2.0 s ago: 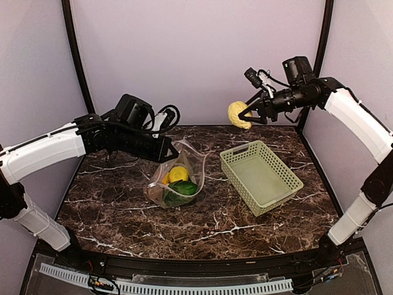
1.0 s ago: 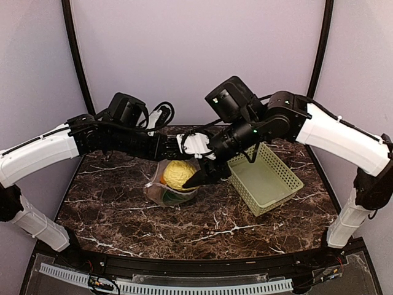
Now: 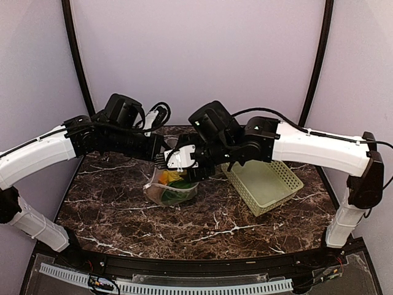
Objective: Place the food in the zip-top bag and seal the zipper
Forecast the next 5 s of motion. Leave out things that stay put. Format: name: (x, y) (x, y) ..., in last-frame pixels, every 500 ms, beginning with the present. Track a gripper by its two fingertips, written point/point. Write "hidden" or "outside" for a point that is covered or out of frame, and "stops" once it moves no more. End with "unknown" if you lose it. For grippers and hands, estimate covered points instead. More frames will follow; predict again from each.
clear zip-top bag: (173, 176) (174, 175) (175, 175) (176, 176) (177, 176) (179, 174) (182, 172) (181, 171) (181, 171) (180, 172) (177, 176)
green bok choy: (178, 191) (178, 191) (178, 191) (178, 192) (177, 190) (180, 186) (182, 182) (181, 180) (179, 179) (178, 179) (174, 179)
yellow lemon: (175, 177) hidden hidden hidden hidden hidden hidden hidden hidden hidden (194, 186)
orange-yellow mango: (165, 179) (165, 180) (166, 181) (166, 185) (166, 193) stops
brown potato: (154, 192) (155, 193) (155, 193) (157, 197) (160, 202) (162, 202) (165, 202) (164, 202) (163, 201) stops
robot's left gripper: (172, 153)/(172, 153) (172, 154)/(173, 154) (172, 155)/(173, 155) (173, 155)/(173, 155) (179, 153)/(179, 154) (146, 131)/(156, 134) (141, 168)/(147, 176) (149, 166)/(153, 173) (150, 165)/(152, 168) (149, 160)/(149, 161) (148, 156)/(149, 157)
robot's right gripper: (182, 175)/(178, 148) (189, 177)/(184, 150) (194, 197)/(187, 181) (193, 196)/(192, 195) (189, 177)/(188, 176) (192, 175)/(192, 174) (196, 162)/(196, 161) (194, 160)/(194, 159) (192, 158)/(191, 158) (192, 161)/(191, 154) (181, 163)/(180, 151)

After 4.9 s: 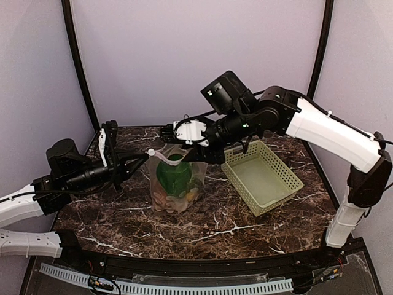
robot's left gripper: (148, 156)/(148, 156) (148, 156)/(148, 157) (146, 154)/(149, 160) (156, 164)/(158, 168) (152, 162)/(153, 164) (153, 163)/(154, 164) (157, 163)/(157, 164) (158, 167)/(159, 167) (157, 167)/(157, 167) (157, 167)/(157, 167) (154, 165)/(154, 165)
robot's right gripper: (184, 161)/(184, 149) (177, 180)/(174, 163) (174, 173)/(174, 172) (174, 170)/(174, 169) (174, 169)/(174, 168) (174, 171)/(173, 164) (163, 160)/(162, 142) (156, 169)/(155, 158) (155, 168)/(155, 162) (155, 164)/(155, 162) (163, 160)/(163, 157)

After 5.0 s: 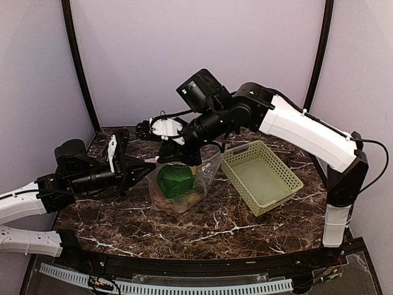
clear zip-top bag: (182, 179) (183, 179) (185, 178) (187, 176) (187, 176) (187, 176) (184, 164) (180, 144) (182, 166) (185, 190) (185, 198)
pale yellow cabbage: (187, 171) (189, 170) (196, 170) (199, 170) (199, 170) (198, 170) (192, 158) (192, 141) (194, 161) (196, 184) (197, 192)
green bok choy: (176, 182) (176, 180) (180, 179) (181, 179) (181, 179) (179, 178) (180, 167) (173, 145) (175, 169) (178, 195) (179, 204)
yellow lemon: (195, 187) (196, 186) (200, 186) (203, 186) (202, 186) (201, 186) (196, 178) (191, 153) (191, 163) (190, 175) (190, 179)
orange-yellow mango: hidden hidden hidden hidden hidden hidden (173, 198) (170, 166) stops
brown potato: (161, 202) (161, 201) (168, 200) (169, 200) (170, 200) (170, 199) (168, 186) (160, 161) (161, 169) (163, 179) (163, 183)
small yellow potato: (193, 199) (193, 198) (199, 198) (201, 198) (201, 198) (200, 197) (199, 191) (187, 165) (188, 165) (190, 167) (191, 167)
robot's left gripper: (155, 165)/(155, 166) (154, 162)/(154, 163) (154, 161)/(155, 161) (153, 160)/(154, 160) (153, 159)/(153, 159) (152, 159)/(153, 159) (156, 136)/(156, 137) (150, 121)/(152, 122) (115, 131)/(126, 144) (103, 105)/(126, 113) (112, 128)/(135, 138)
robot's right gripper: (161, 160)/(161, 158) (188, 155)/(188, 152) (212, 150)/(212, 147) (232, 147)/(232, 145) (233, 147)/(233, 145) (234, 147)/(235, 144) (222, 130)/(223, 128) (220, 119)/(221, 116) (240, 160)/(241, 141) (275, 110)/(292, 103) (284, 112)/(304, 109)

